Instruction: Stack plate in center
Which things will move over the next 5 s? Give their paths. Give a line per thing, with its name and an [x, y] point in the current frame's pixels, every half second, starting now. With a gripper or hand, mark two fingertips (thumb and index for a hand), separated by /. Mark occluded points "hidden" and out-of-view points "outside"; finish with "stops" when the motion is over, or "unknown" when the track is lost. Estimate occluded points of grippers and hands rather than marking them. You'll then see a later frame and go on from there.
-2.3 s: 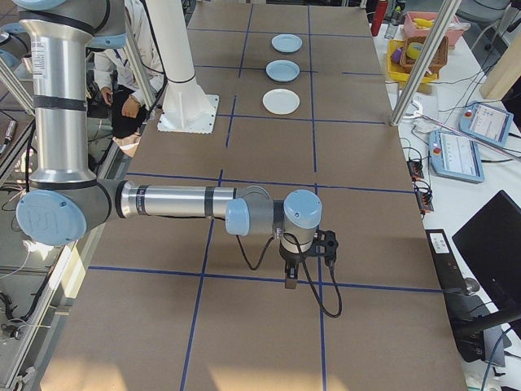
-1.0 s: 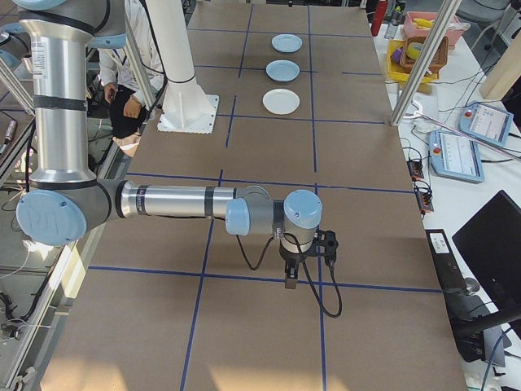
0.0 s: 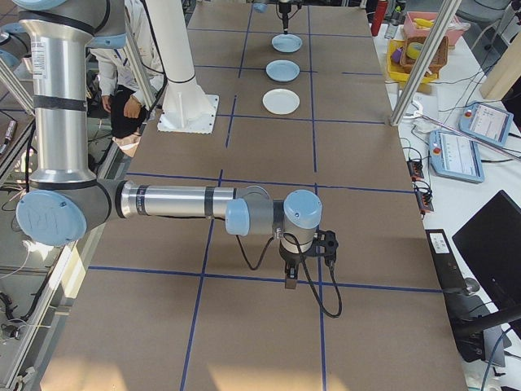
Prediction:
light blue plate: [287, 43] [287, 43] [288, 40] [289, 37] [290, 37] [289, 49] [288, 60] [285, 65] [283, 69] stops
left gripper (far arm): [286, 33]/[286, 31] [285, 38]/[285, 35] [286, 35]/[286, 33] [287, 31]/[287, 30] [288, 31]/[288, 29] [285, 43]/[285, 42] [284, 53]/[283, 51] [285, 56]/[282, 54] [286, 58]/[282, 57] [285, 69]/[280, 67] [283, 81]/[278, 79]
hand on the left: [110, 103]/[109, 112] [110, 100]/[110, 108] [114, 102]/[114, 110] [119, 105]/[118, 113] [123, 108]/[122, 116] stops

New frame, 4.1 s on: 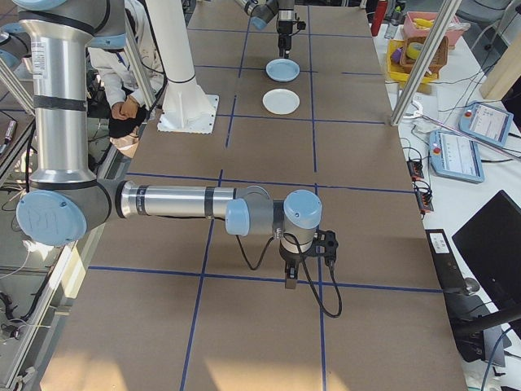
white plate: [281, 101] [281, 101] [281, 101] [281, 101] [281, 99] [283, 88] [284, 77] [283, 69] [280, 65] stops
left gripper (far arm): [287, 59]/[282, 57] [284, 71]/[280, 69] [282, 83]/[277, 81] [280, 92]/[276, 90] [279, 91]/[277, 89] [280, 80]/[279, 78] [282, 69]/[281, 67] [281, 61]/[281, 59] [279, 57]/[279, 56] stops

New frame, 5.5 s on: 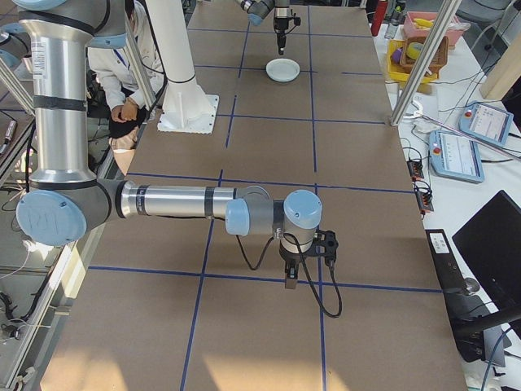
left gripper (far arm): [282, 55]/[280, 53] [286, 42]/[284, 39] [288, 28]/[287, 25] [289, 12]/[288, 10] outside outside outside outside outside outside outside

